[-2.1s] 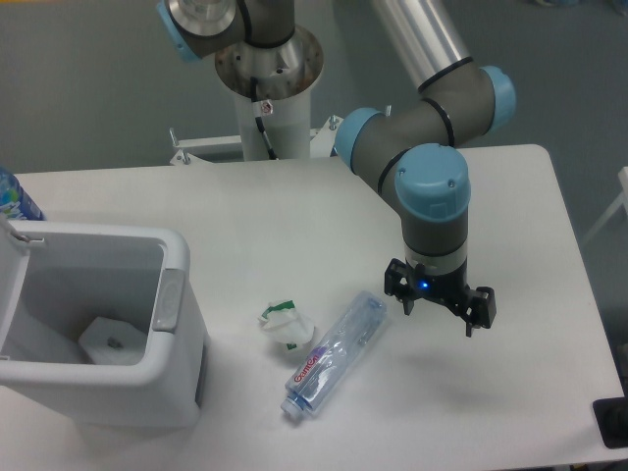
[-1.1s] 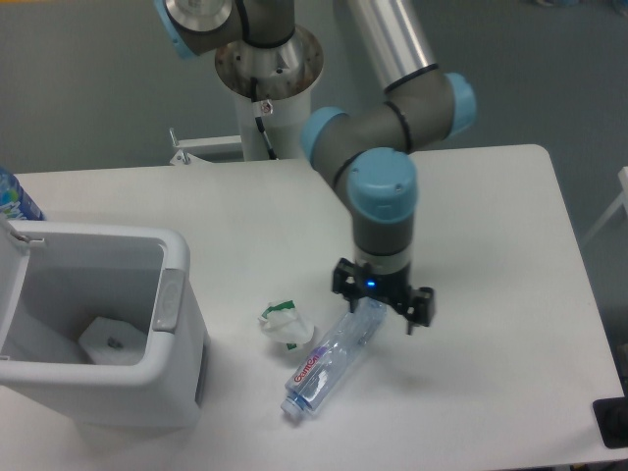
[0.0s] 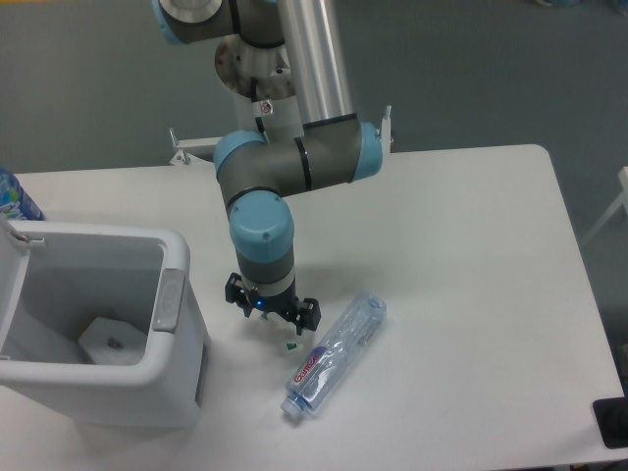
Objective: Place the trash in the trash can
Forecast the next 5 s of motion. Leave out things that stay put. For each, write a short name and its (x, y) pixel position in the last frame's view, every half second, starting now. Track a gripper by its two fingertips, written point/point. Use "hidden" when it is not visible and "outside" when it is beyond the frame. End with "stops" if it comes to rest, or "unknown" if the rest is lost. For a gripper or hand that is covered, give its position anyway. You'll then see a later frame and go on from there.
crumpled white and green wrapper: (286, 325) (278, 339) (268, 340) (275, 346) (267, 350) (208, 337) (118, 324) (101, 347) (97, 351) stops
gripper: (299, 329)/(251, 313) (275, 330)/(271, 328) (267, 325)/(267, 325) (281, 326)/(281, 326) (293, 348)/(293, 348) (216, 322)/(216, 322) (141, 305)/(96, 278) (146, 304)/(71, 258) (241, 357)/(162, 324) (373, 398)/(304, 377) (362, 397)/(305, 376)

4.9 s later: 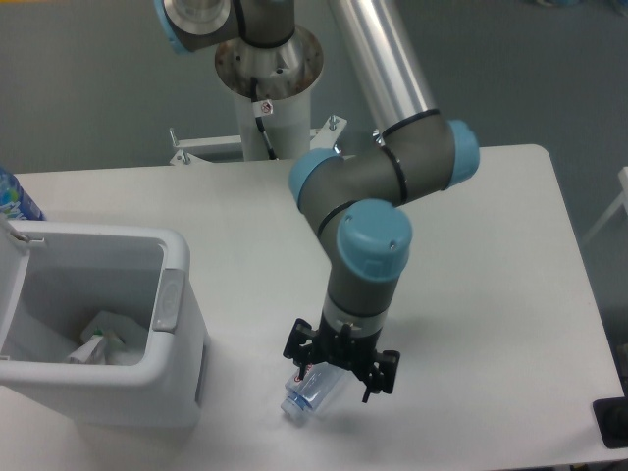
crumpled white and green wrapper: (97, 351) (97, 351) (97, 351) (97, 351) (97, 351) (97, 351) (97, 351) (97, 351) (98, 350) (100, 345) (102, 340)
clear plastic bottle: (335, 355) (335, 355) (335, 355) (335, 355) (333, 357) (323, 362) (314, 368) (278, 359) (173, 315) (155, 328) (138, 342)
gripper: (366, 397)/(308, 377) (346, 394)/(294, 367) (344, 400)/(294, 373) (336, 403)/(288, 376) (323, 399)/(297, 384) (333, 408)/(313, 397) (340, 418)/(316, 406) (303, 395)/(273, 379) (131, 313)/(99, 286) (25, 325)/outside (97, 336)/(23, 268)

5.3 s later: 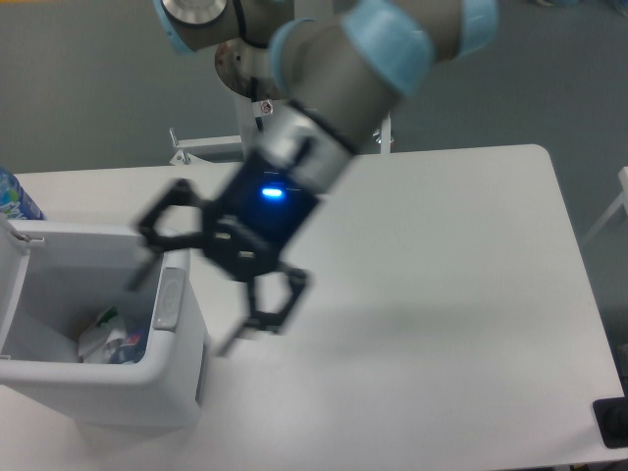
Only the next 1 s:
gripper: (225, 348)/(148, 291) (400, 369)/(325, 343) (446, 350)/(380, 332)

